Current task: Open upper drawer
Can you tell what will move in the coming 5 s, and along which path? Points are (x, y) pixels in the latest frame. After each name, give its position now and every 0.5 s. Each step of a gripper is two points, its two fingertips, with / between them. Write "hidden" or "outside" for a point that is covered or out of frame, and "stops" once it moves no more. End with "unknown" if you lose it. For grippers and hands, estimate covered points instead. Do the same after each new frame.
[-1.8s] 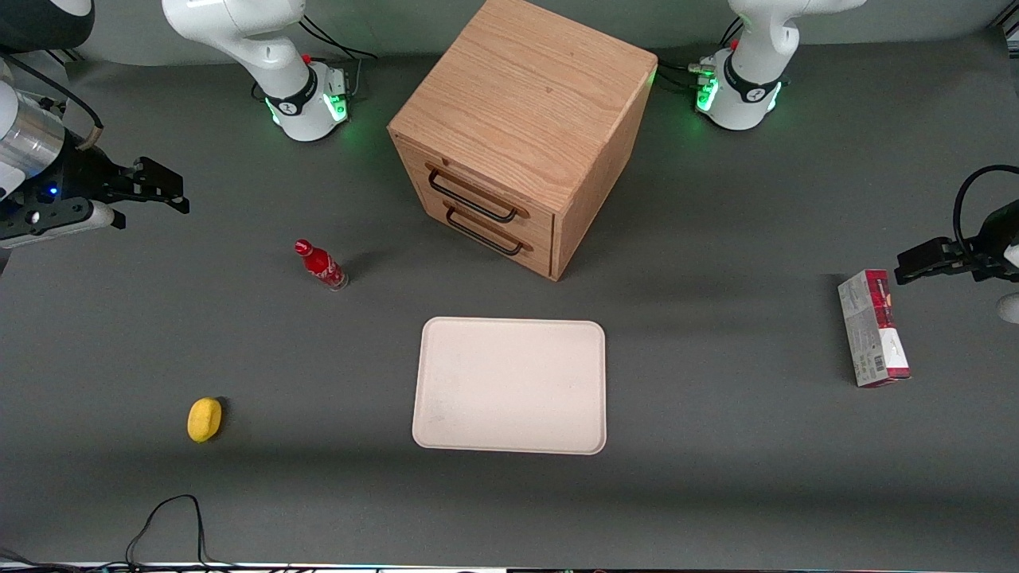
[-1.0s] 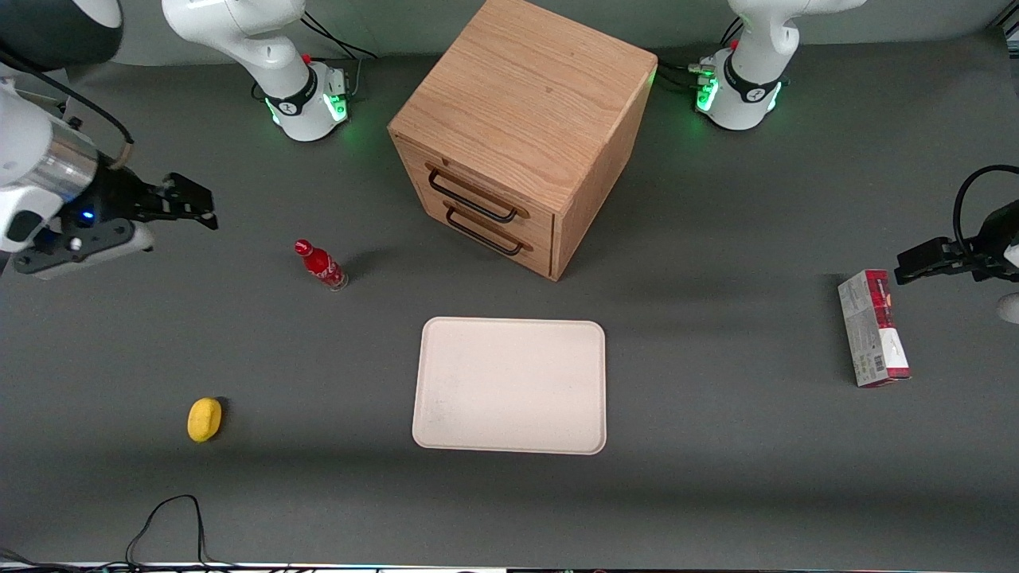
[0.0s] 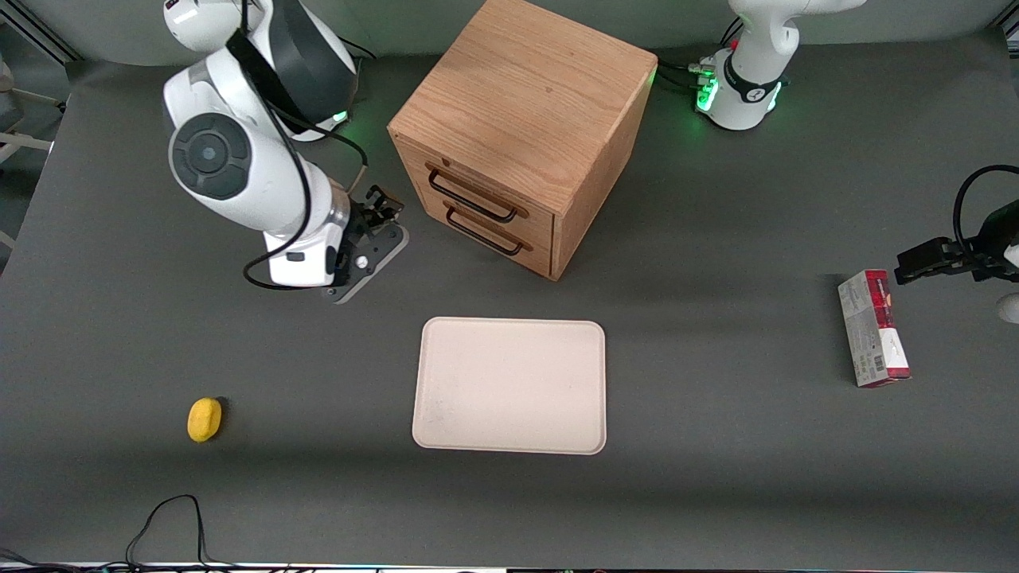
upper wooden drawer: (506, 135) (506, 135) (506, 135) (506, 135) (501, 145) (495, 154) (489, 164) (485, 171) (481, 177) (474, 189) (467, 201)
gripper: (352, 264)/(394, 224) (400, 251)/(434, 209) (429, 242)/(457, 199) (443, 236)/(469, 194) (444, 239)/(469, 198) (437, 249)/(463, 208) (415, 267)/(444, 228) (411, 274)/(440, 235) (413, 282)/(442, 244) (400, 296)/(431, 259) (391, 307)/(423, 270)

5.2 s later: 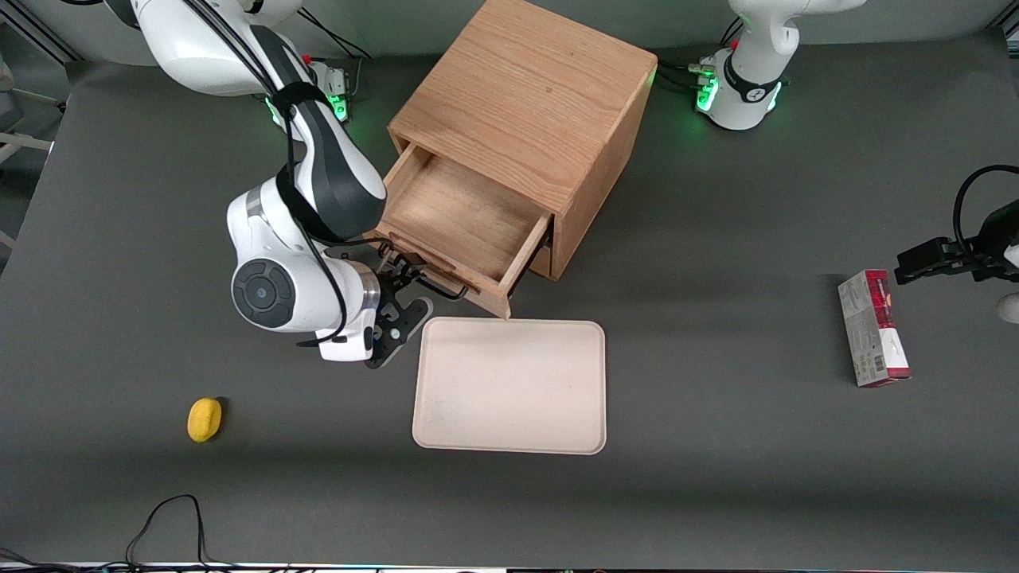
upper wooden drawer: (465, 204) (460, 213) (455, 220) (451, 228) (442, 241) (437, 249) stops
gripper: (388, 313)/(420, 275) (377, 323)/(410, 287) (376, 328)/(410, 292) (378, 339)/(412, 304) (363, 355)/(399, 320) (354, 366)/(391, 331) (345, 373)/(383, 338) (302, 358)/(346, 319) (234, 301)/(283, 266) (200, 269)/(253, 243) (177, 248)/(232, 230)

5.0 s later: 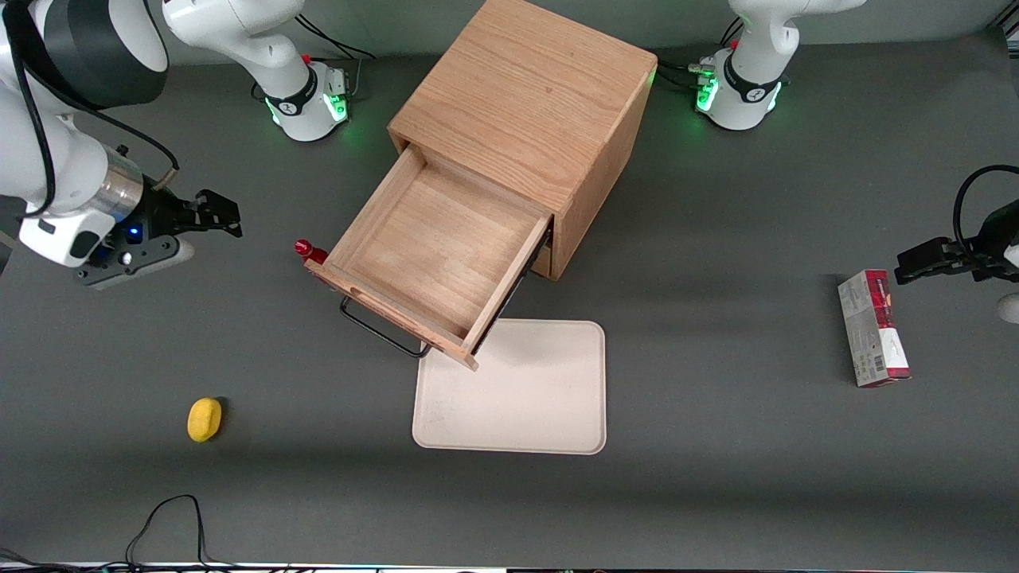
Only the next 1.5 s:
gripper: (182, 251)/(237, 232) (138, 218)/(193, 204) (144, 214)/(199, 200) (137, 222)/(194, 208)

